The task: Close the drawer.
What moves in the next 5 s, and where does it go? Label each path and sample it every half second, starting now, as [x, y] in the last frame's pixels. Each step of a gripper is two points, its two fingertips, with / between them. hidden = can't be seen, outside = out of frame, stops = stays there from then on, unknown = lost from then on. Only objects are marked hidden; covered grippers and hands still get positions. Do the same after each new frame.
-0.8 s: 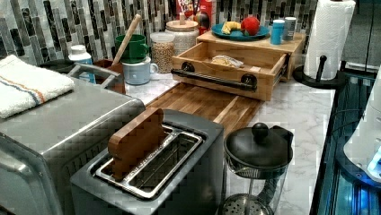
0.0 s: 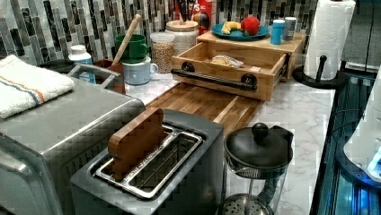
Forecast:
wooden drawer with black handle: [229, 70] [229, 70] [229, 70] [229, 70] [229, 70] [229, 70] [229, 70] [230, 69] [233, 67] [241, 60] [246, 55]
black robot gripper: [183, 17]/[195, 15] [181, 36]/[205, 29] [184, 57]/[201, 52] [189, 71]/[194, 68] [190, 83]/[193, 80] [201, 91]/[203, 88] [214, 94]/[215, 91] [216, 91]/[218, 89] [215, 88]/[217, 86] [225, 79]/[227, 77] [233, 70]/[235, 68]

